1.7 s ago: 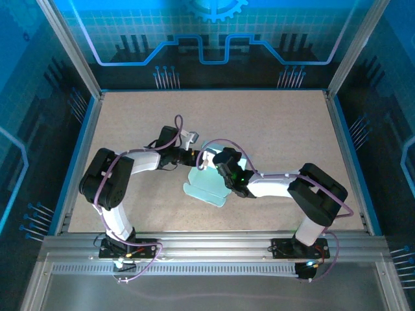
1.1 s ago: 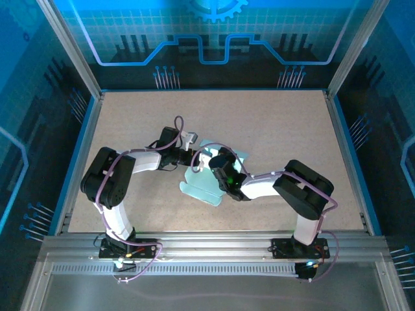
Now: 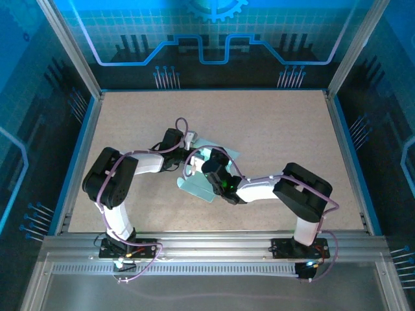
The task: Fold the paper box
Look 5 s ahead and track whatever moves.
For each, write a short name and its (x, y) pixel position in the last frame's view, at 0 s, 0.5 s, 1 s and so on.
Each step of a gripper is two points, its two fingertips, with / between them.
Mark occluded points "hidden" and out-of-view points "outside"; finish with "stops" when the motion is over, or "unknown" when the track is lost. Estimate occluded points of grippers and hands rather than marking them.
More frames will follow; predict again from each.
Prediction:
light blue paper box: (207, 169) (211, 172) (214, 174) (216, 175) (216, 175) (217, 174) (216, 174) (215, 174) (214, 174) (212, 176) (208, 176)
robot's left gripper: (198, 155)/(199, 155) (197, 153)/(198, 153) (204, 158)/(205, 158) (205, 157)/(206, 158) (204, 157)/(207, 159) (204, 154)/(209, 157) (207, 154)/(208, 154) (205, 153)/(208, 154) (207, 153)/(208, 154) stops
robot's right gripper: (215, 154)/(216, 147) (210, 167)/(225, 145) (236, 149)/(253, 147) (221, 144)/(233, 146) (216, 153)/(225, 155) (216, 153)/(225, 154) (215, 152)/(223, 153) (213, 153)/(222, 154) (213, 153)/(222, 154) (225, 142)/(234, 145) (214, 153)/(223, 154)

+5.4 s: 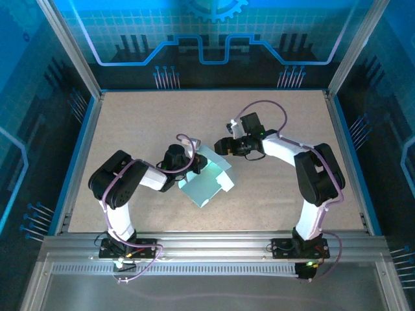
light blue paper box: (207, 176) (209, 167) (201, 156) (198, 151) (196, 146) (198, 146) (200, 148) (200, 150) (202, 151) (204, 152) (201, 154)
robot's left gripper: (206, 156)/(207, 157) (200, 153)/(201, 153) (185, 153)/(186, 153) (182, 155)/(183, 154) (181, 153)/(182, 152) (183, 151)/(183, 150) (189, 146)/(189, 145) (182, 152)/(182, 151) (182, 151)/(183, 150) (191, 149)/(191, 149) (190, 151)/(191, 150)
robot's right gripper: (214, 151)/(225, 152) (238, 143)/(253, 145) (246, 149)/(262, 148) (229, 157)/(245, 155) (209, 156)/(225, 155) (222, 140)/(237, 141) (230, 126)/(244, 128) (182, 132)/(198, 126) (192, 121)/(208, 119) (197, 113)/(214, 114) (191, 117)/(205, 120)

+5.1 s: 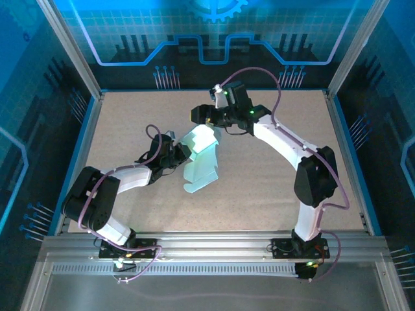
light blue paper box: (200, 154) (198, 155) (198, 156) (197, 157) (197, 157) (202, 149) (206, 137) (210, 135) (212, 134) (211, 136) (208, 139)
robot's left gripper: (189, 151)/(190, 151) (178, 152)/(178, 152) (173, 150)/(173, 150) (174, 151)/(174, 151) (174, 150)/(175, 150) (182, 150)/(182, 150) (186, 141)/(187, 141) (188, 140)/(189, 139) stops
robot's right gripper: (191, 118)/(205, 120) (194, 117)/(213, 112) (186, 122)/(200, 118) (189, 133)/(198, 132) (190, 132)/(205, 130) (232, 127)/(248, 127) (213, 150)/(228, 139) (226, 148)/(241, 141) (227, 145)/(243, 136) (236, 128)/(251, 119) (242, 105)/(255, 106)

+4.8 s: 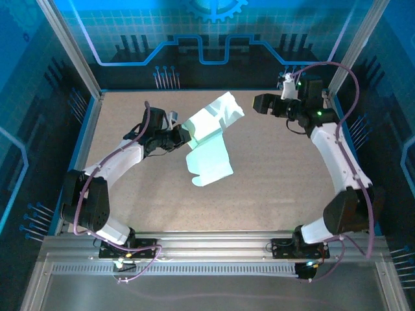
light blue paper box: (209, 138) (207, 141) (207, 144) (207, 145) (207, 145) (208, 144) (208, 145) stops
robot's right gripper: (254, 102)/(268, 104) (225, 115)/(236, 111) (216, 126)/(221, 122) (215, 127)/(222, 122) (214, 130)/(222, 123) (227, 117)/(234, 115) (212, 127)/(217, 124) (213, 127)/(219, 123) (224, 122)/(233, 116) (216, 128)/(223, 123) (217, 126)/(221, 122)

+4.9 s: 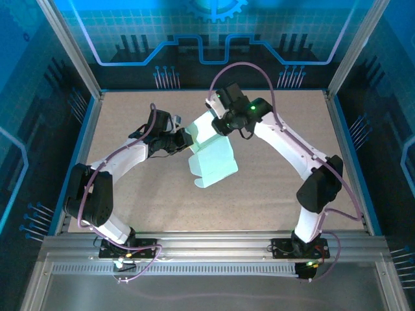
light blue paper box: (210, 147) (211, 147) (211, 147) (211, 147) (211, 146) (211, 147) (211, 148) (211, 138) (208, 124) (210, 122) (215, 123)
robot's left gripper: (193, 143)/(193, 143) (191, 144)/(192, 144) (191, 144)/(192, 144) (192, 144)/(192, 143) (193, 144)/(193, 144) (192, 145)/(193, 145) (194, 145)/(195, 144) (194, 138)/(195, 137) (193, 130)/(193, 130) (194, 128)/(194, 128) (186, 137)/(194, 120)
robot's right gripper: (217, 126)/(222, 122) (218, 124)/(220, 123) (219, 121)/(219, 121) (219, 119)/(219, 118) (220, 119)/(220, 118) (217, 120)/(218, 119) (206, 130)/(223, 117) (211, 128)/(235, 116) (220, 145)/(239, 139) (221, 138)/(222, 138) (229, 127)/(230, 127)

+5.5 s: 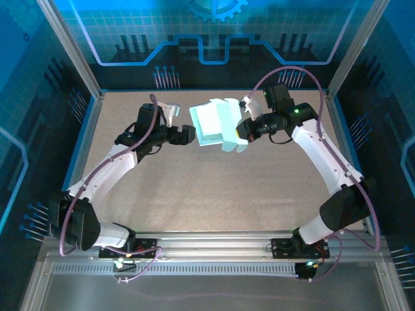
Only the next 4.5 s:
light blue paper box: (219, 124) (219, 134) (218, 144) (219, 146) (218, 142) (214, 145) (211, 154) (212, 157) (211, 157) (207, 156)
robot's left gripper: (172, 127)/(193, 131) (183, 135)/(193, 148) (193, 131)/(198, 139) (196, 133)/(197, 135) (195, 139)/(196, 140) (188, 159)/(191, 159) (184, 172)/(193, 171) (183, 170)/(197, 167) (188, 175)/(194, 174) (188, 176)/(189, 176)
robot's right gripper: (237, 133)/(237, 133) (239, 149)/(239, 149) (237, 151)/(237, 150) (236, 149)/(238, 147) (238, 127)/(253, 121) (254, 139)/(274, 136) (254, 147)/(275, 145) (245, 147)/(265, 144) (241, 145)/(261, 143) (242, 148)/(261, 146)

